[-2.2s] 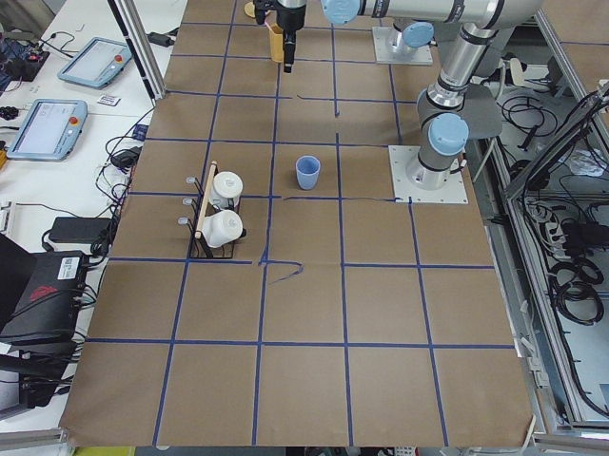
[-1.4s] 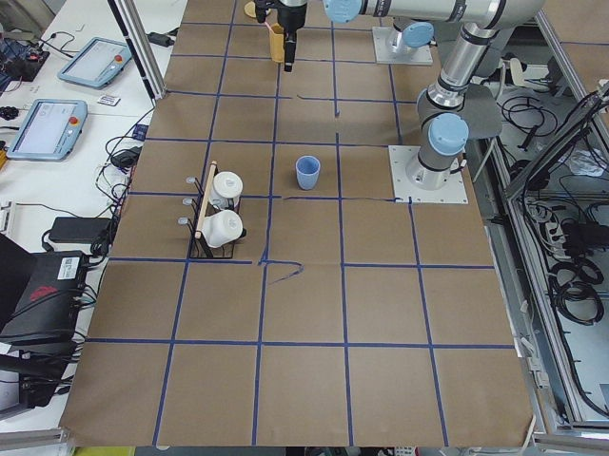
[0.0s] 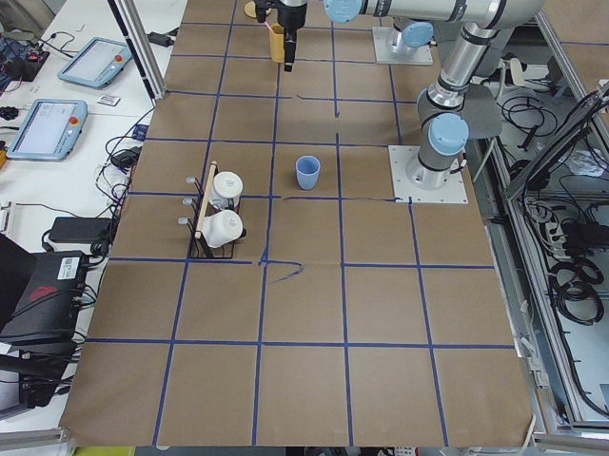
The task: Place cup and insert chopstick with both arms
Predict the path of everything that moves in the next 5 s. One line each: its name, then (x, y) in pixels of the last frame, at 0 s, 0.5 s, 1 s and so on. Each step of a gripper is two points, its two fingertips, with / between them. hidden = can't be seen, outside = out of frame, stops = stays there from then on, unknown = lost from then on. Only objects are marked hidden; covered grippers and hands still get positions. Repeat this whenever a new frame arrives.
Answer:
light blue cup: (307, 172) (307, 172) (307, 172) (307, 172) (307, 172) (307, 172) (307, 173) (304, 164) (297, 150) (290, 128) (280, 98)
robot's left gripper: (288, 73)/(288, 54) (288, 73)/(288, 54) (288, 73)/(288, 54) (292, 86)/(291, 68) (304, 129)/(305, 109) (309, 155)/(310, 136) (313, 165)/(314, 149) (312, 163)/(312, 160) (302, 152)/(302, 151) (291, 115)/(291, 114) (277, 83)/(277, 82)
robot's right gripper: outside outside outside (256, 11)/outside (259, 28)/(256, 16) (268, 31)/(265, 20) (269, 29)/(267, 22) (268, 27)/(267, 22) (268, 23)/(268, 22) (268, 19)/(268, 18) outside

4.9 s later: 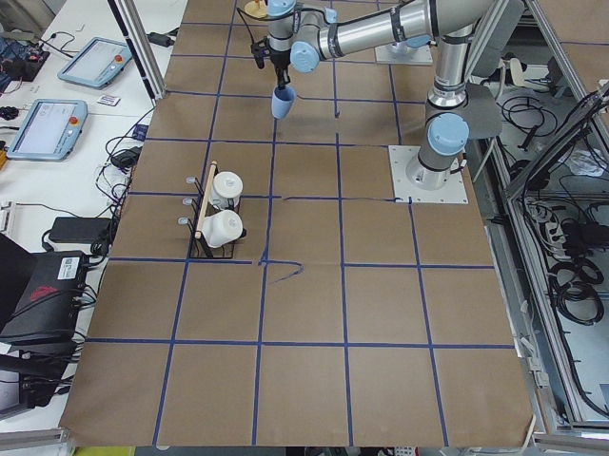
light blue cup: (283, 102) (271, 87) stops
pink chopstick: hidden hidden hidden hidden hidden (265, 28) (265, 34) (265, 42) (265, 50) (266, 56) (265, 61)
robot's left gripper: (282, 90)/(281, 89) (269, 76)/(269, 75) (273, 74)/(273, 72) (270, 73)/(266, 60) (268, 58)/(267, 39) (284, 60)/(287, 40) (285, 71)/(287, 54) (280, 70)/(278, 52) stops
robot's right gripper: (269, 7)/(269, 6) outside outside outside outside outside (263, 13)/(263, 12) (263, 29)/(263, 28) (266, 41)/(266, 40) (268, 48)/(268, 48) (268, 49)/(268, 48)

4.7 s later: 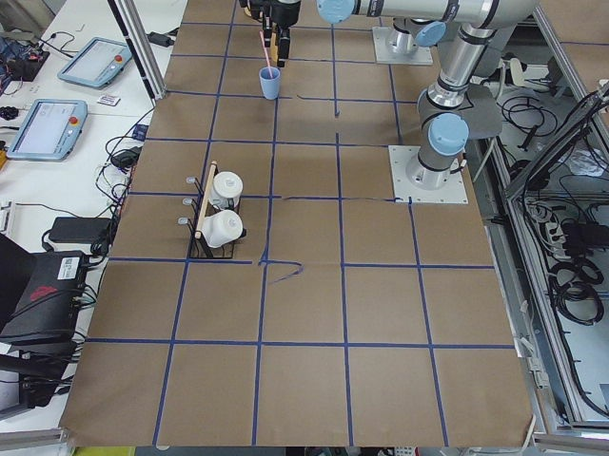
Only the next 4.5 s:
pink chopstick: (266, 58) (263, 63) (260, 68) stops
robot's right gripper: (268, 50)/(268, 49) (267, 49)/(267, 45) (261, 39)/(260, 32) (259, 11)/(258, 3) outside outside outside outside outside outside

